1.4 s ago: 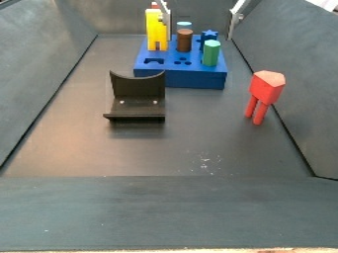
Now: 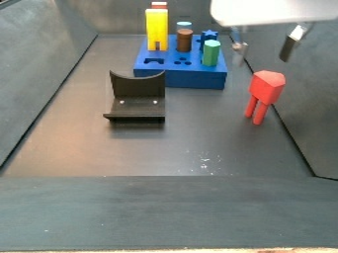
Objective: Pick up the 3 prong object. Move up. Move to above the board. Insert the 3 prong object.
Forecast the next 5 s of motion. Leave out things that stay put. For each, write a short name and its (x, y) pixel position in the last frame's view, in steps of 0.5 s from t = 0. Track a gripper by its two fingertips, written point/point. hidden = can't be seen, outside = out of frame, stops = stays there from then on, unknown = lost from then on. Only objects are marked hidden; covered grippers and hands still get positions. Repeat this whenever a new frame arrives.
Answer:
red three-prong object: (264, 95) (264, 95) (264, 95) (263, 95) (261, 94) (262, 89) (265, 78) (268, 68) (271, 46) (276, 16) hidden
gripper: (241, 64)/(281, 60) (251, 72)/(287, 67) (246, 87)/(279, 80) (248, 92)/(280, 85) (257, 91)/(272, 87) (258, 90)/(272, 86) (259, 86)/(274, 83) (265, 63)/(281, 60) (267, 35)/(284, 35) (276, 0)/(294, 2) outside

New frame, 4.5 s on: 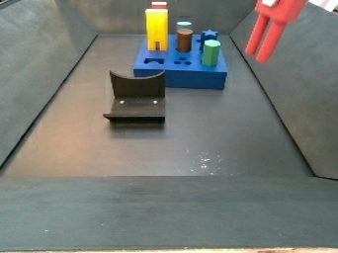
red three-prong object: (276, 16) hidden hidden hidden hidden hidden (185, 2) (184, 13) (183, 24) (184, 32) (184, 39)
gripper: (276, 0)/(294, 2) outside outside outside outside outside outside (176, 3)/(192, 3) (178, 19)/(192, 22) (179, 23)/(193, 26) (179, 30)/(192, 33)

